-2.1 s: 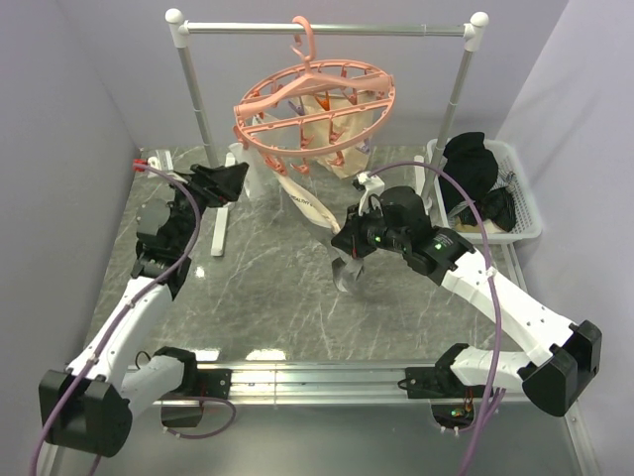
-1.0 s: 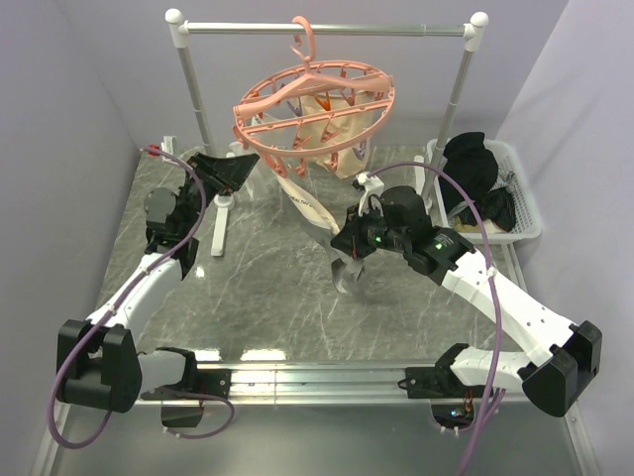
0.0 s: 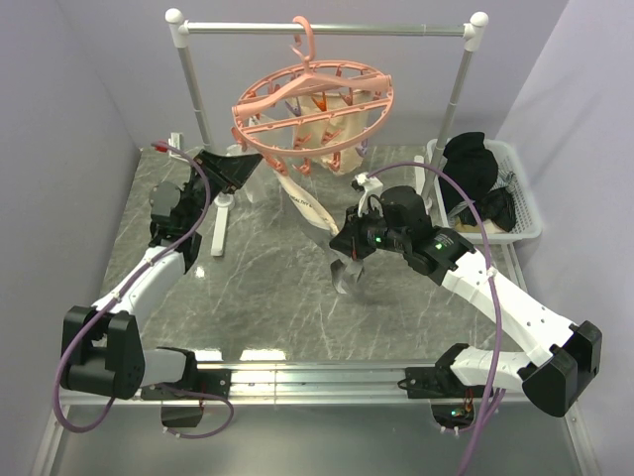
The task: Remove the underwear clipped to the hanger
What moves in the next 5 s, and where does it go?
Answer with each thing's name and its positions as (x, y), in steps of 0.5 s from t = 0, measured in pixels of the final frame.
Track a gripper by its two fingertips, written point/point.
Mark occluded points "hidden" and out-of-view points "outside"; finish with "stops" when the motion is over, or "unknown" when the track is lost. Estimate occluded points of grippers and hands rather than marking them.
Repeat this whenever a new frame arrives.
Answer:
grey underwear with cream waistband: (322, 231) (322, 232) (323, 235) (326, 249) (347, 249) (398, 224) (461, 192) (476, 185) stops
beige underwear: (332, 132) (331, 130) (332, 130) (342, 136) (337, 134) (340, 139) (349, 148) (359, 154) (364, 162) (363, 166) (356, 179)
white underwear: (260, 152) (260, 152) (260, 146) (271, 143) (268, 139) (267, 136) (270, 132) (279, 127) (284, 125) (294, 118) (298, 119)
robot's left gripper: (254, 158)/(260, 155) (263, 153)/(268, 151) (266, 150)/(270, 149) (264, 145)/(273, 142) (254, 170)/(265, 170) (241, 213)/(253, 224) (243, 246)/(256, 256) (248, 253)/(263, 260) (249, 256)/(262, 267) (249, 262)/(262, 274) (252, 262)/(263, 271)
robot's right gripper: (333, 243)/(333, 243) (332, 243)/(332, 243) (331, 246)/(331, 246) (331, 245)/(331, 245) (348, 244)/(348, 244) (447, 201)/(447, 201) (491, 158)/(499, 171) (451, 165)/(472, 188) (381, 198)/(407, 199) (366, 178)/(388, 169) (357, 194)/(360, 193)

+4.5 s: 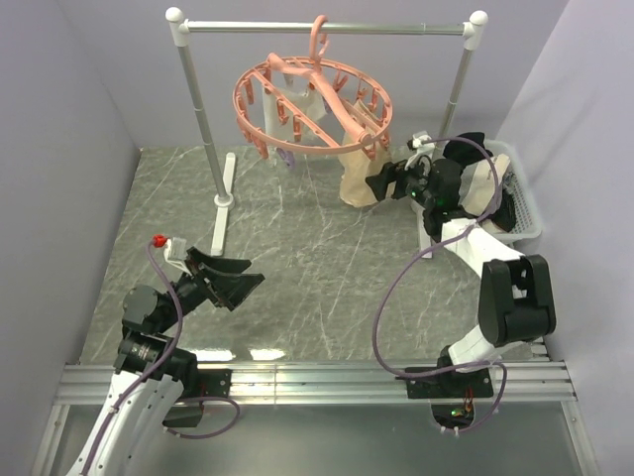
beige underwear: (363, 166) (356, 179) (350, 190) (349, 196) (347, 202) (351, 205) (349, 206) (351, 203) (354, 201) (352, 202) (357, 205)
white underwear: (294, 118) (298, 119) (303, 120) (313, 121) (323, 122) (334, 119) (333, 123) (336, 117) (346, 117) (341, 126) (343, 122)
robot's left gripper: (249, 261)/(262, 273) (252, 262)/(263, 272) (268, 231)/(276, 243) (313, 218)/(322, 233) (333, 194)/(356, 203) (315, 190)/(348, 195) (322, 177)/(357, 182) (323, 162)/(352, 165) (329, 165)/(353, 168) (332, 169)/(340, 169) (307, 172)/(343, 173)
robot's right gripper: (366, 178)/(390, 169) (359, 193)/(362, 191) (345, 211)/(346, 210) (340, 222)/(341, 221) (330, 231)/(331, 231) (330, 232)/(330, 232) (331, 234)/(331, 234) (331, 233)/(331, 233) (330, 232)/(330, 232) (327, 234)/(327, 234) (331, 229)/(331, 229)

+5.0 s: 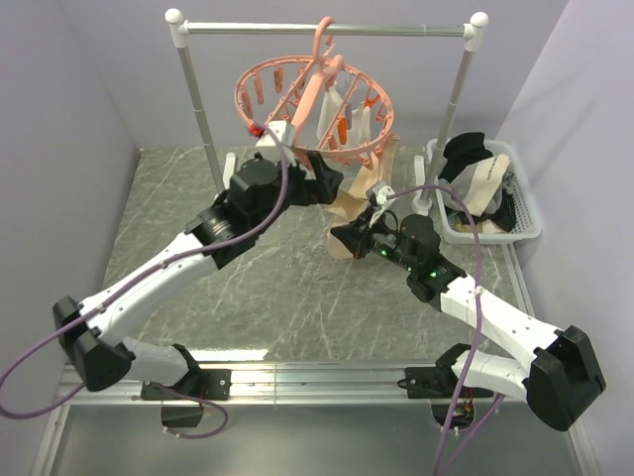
beige underwear: (358, 205) (356, 206) (356, 205) (356, 203) (345, 205) (331, 211) (320, 230) (309, 233) (310, 237) (309, 238) (276, 288)
white underwear: (343, 122) (341, 121) (342, 120) (343, 122) (341, 122) (345, 128) (356, 140) (364, 151) (369, 148) (373, 149) (367, 131)
robot's left gripper: (305, 173)/(340, 174) (306, 193)/(340, 197) (322, 201)/(341, 203) (332, 203)/(332, 203) (317, 204)/(317, 204) (300, 212)/(301, 212) (290, 238)/(290, 238) (281, 242)/(281, 242) stops
robot's right gripper: (331, 229)/(331, 229) (330, 231)/(330, 231) (328, 233)/(328, 233) (322, 239)/(337, 226) (349, 218)/(379, 204) (375, 195)/(409, 190) (372, 180)/(403, 175) (350, 188)/(370, 169) (332, 186)/(347, 163) (329, 166)/(333, 161) (326, 170)/(344, 154)

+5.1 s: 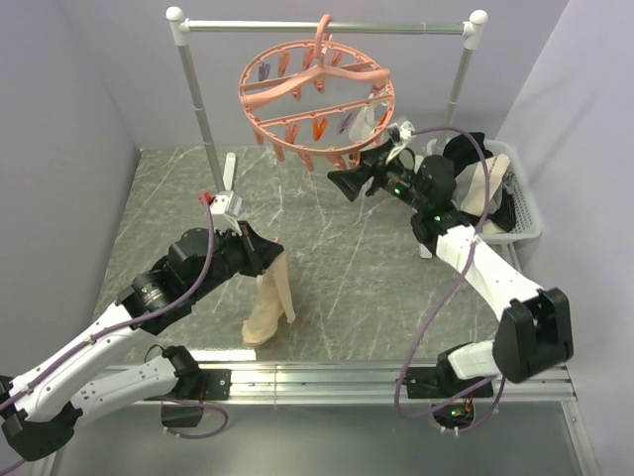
beige underwear: (270, 297) (289, 285) (297, 279) (334, 263) (395, 239) (478, 191) (479, 151) (483, 157) stops
white underwear: (367, 128) (361, 130) (357, 118) (347, 118) (334, 116) (337, 118) (342, 117) (344, 121) (351, 123) (355, 126) (359, 128)
robot's left gripper: (280, 246)/(281, 246) (290, 244)/(290, 244) (300, 245)/(300, 245) (294, 247)/(297, 247) (270, 270)/(299, 268) (273, 271)/(301, 269) (274, 271)/(301, 269) (275, 273)/(302, 272) (287, 247)/(317, 251) (332, 210)/(363, 216) (358, 200)/(389, 203)
robot's right gripper: (328, 173)/(348, 156) (320, 250)/(339, 229) (284, 295)/(306, 272) (305, 261)/(305, 261) (391, 234)/(391, 235) (499, 179)/(500, 180) (482, 171)/(497, 201) (442, 199)/(463, 221) (378, 235)/(406, 240) (393, 241)/(420, 248) (402, 243)/(426, 252)

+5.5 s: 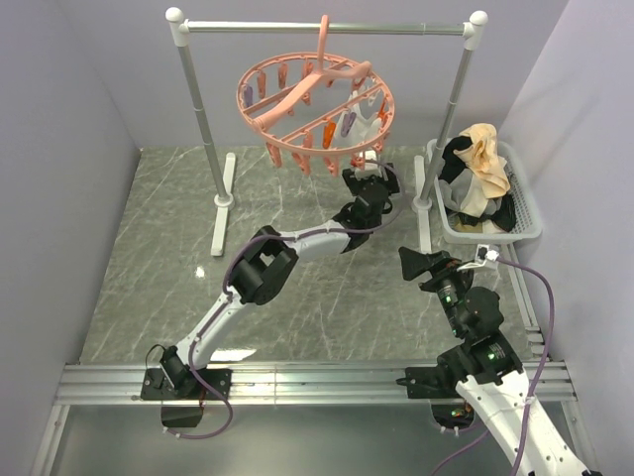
pink round clip hanger: (316, 103) (293, 101) (287, 101) (279, 102) (282, 103) (285, 100) (284, 98) (286, 101) (286, 99) (285, 98) (281, 101)
white underwear: (364, 126) (348, 147) (347, 159) (333, 177) (321, 188) (308, 195) (305, 201) (313, 207) (320, 207) (325, 206) (317, 208)
robot's left gripper: (362, 173)/(389, 169) (356, 192)/(356, 192) (348, 185)/(348, 185) (331, 217)/(331, 217) (307, 230)/(307, 230) (300, 235)/(300, 235) (303, 239)/(303, 239) (311, 246)/(311, 246) (314, 249)/(314, 249) (311, 246)/(311, 246) (306, 245)/(306, 245)
robot's right gripper: (401, 247)/(425, 254) (399, 249)/(423, 255) (392, 248)/(417, 251) (373, 232)/(401, 226) (350, 201)/(374, 185) (314, 187)/(335, 167) (293, 185)/(316, 166) (283, 177)/(304, 162) (293, 163)/(301, 158) (284, 170)/(315, 154) (311, 180)/(343, 161)

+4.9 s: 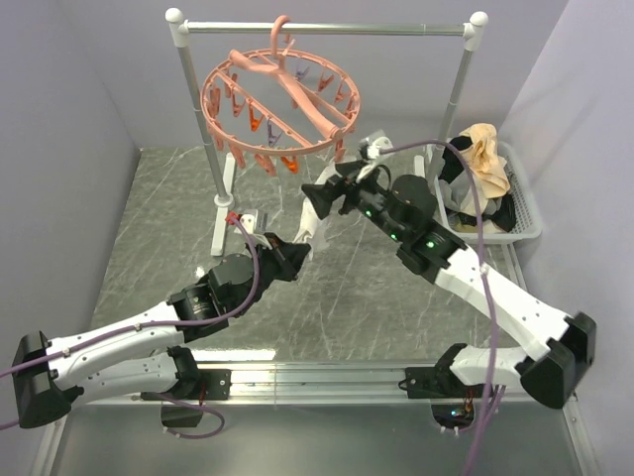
white underwear: (318, 208) (311, 210) (304, 213) (304, 215) (298, 282) (290, 261) (302, 281) (314, 268) (331, 266) (338, 259) (418, 214)
robot's left gripper: (308, 244)/(308, 244) (299, 244)/(299, 244) (294, 245)/(294, 245) (295, 247)/(295, 247) (296, 248)/(296, 248) (295, 247)/(295, 247) (299, 243)/(299, 243) (316, 245)/(316, 245) (316, 243)/(316, 243) (300, 267)/(306, 267) (288, 276)/(315, 276)
robot's right gripper: (304, 184)/(335, 165) (327, 169)/(356, 154) (314, 173)/(333, 154) (304, 177)/(320, 161) (306, 163)/(312, 156) (323, 202)/(346, 184) (318, 280)/(336, 258) (300, 282)/(321, 259) (307, 257)/(328, 246) (338, 246)/(338, 246) (422, 203)/(422, 203)

